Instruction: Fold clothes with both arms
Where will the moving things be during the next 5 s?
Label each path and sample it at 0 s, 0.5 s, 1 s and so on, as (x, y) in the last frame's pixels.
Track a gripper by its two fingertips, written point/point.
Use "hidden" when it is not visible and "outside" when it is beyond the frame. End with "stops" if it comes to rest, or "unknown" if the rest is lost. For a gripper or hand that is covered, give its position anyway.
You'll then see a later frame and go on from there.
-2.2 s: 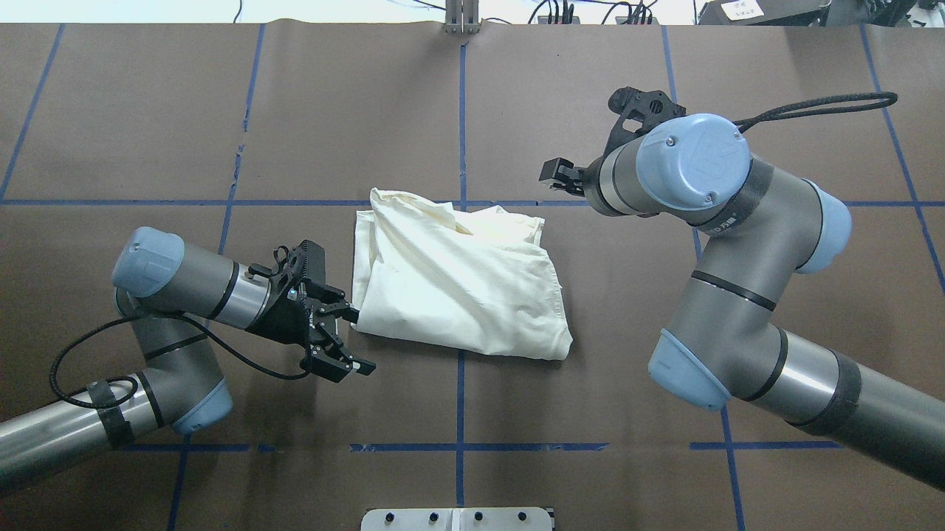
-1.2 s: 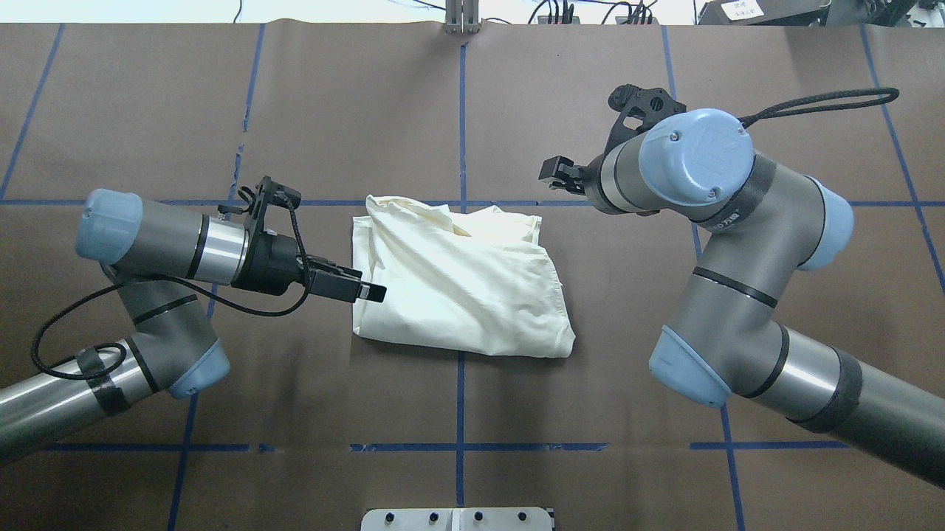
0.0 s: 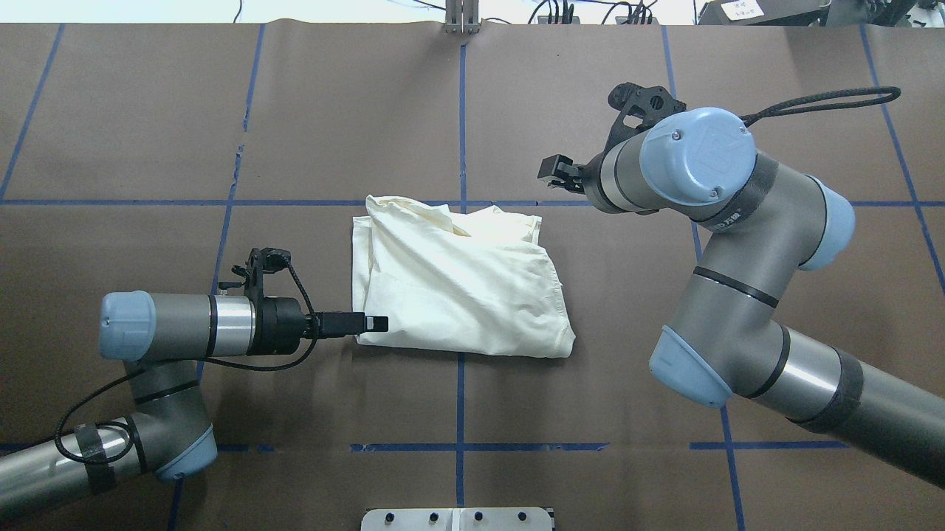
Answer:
robot's left gripper: (363, 326)/(388, 324) (341, 281)/(366, 276) (276, 222)/(298, 214) (271, 219)/(293, 211) (271, 218)/(292, 211) (271, 218)/(292, 211) (271, 218)/(293, 210) (273, 217)/(295, 209) (305, 188)/(335, 174) (346, 197)/(381, 190) (370, 220)/(397, 217)
robot's right gripper: (552, 182)/(608, 201) (533, 202)/(589, 220) (515, 235)/(555, 247) (504, 239)/(540, 251) (506, 249)/(533, 257) (520, 248)/(520, 248) (529, 205)/(529, 205) (519, 191)/(526, 194) (516, 135)/(565, 149) (546, 116)/(603, 130) (551, 117)/(609, 131)

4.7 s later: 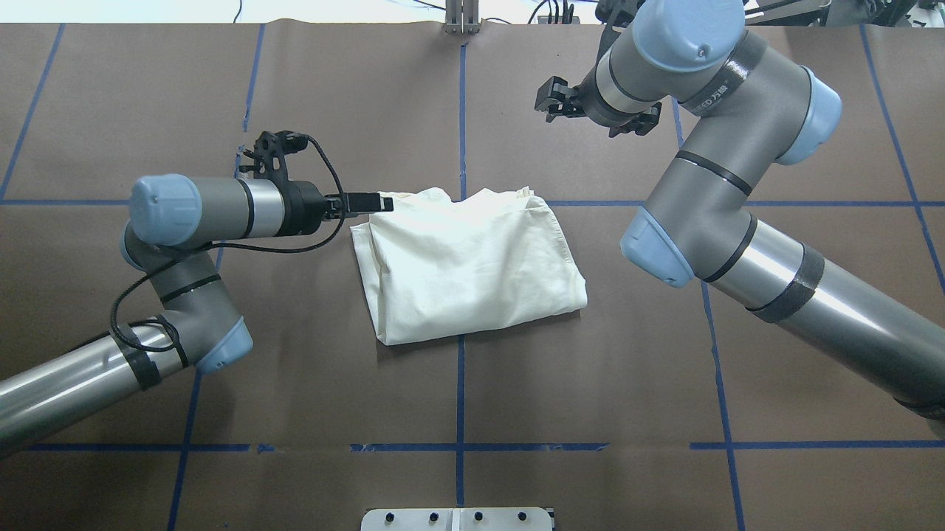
cream folded garment: (464, 264) (463, 264) (461, 262) (444, 254) stops
robot's left gripper: (358, 210)/(392, 205) (375, 220)/(395, 219) (376, 208)/(377, 208) (354, 202)/(355, 202) (319, 185)/(340, 185) (235, 131)/(275, 140) (73, 83)/(123, 114) outside outside outside outside
robot's right gripper: (549, 117)/(607, 131) (552, 118)/(610, 131) (558, 120)/(615, 133) (564, 124)/(622, 137) (572, 132)/(630, 142) (622, 122)/(682, 123) (775, 108)/(836, 96) outside outside outside outside

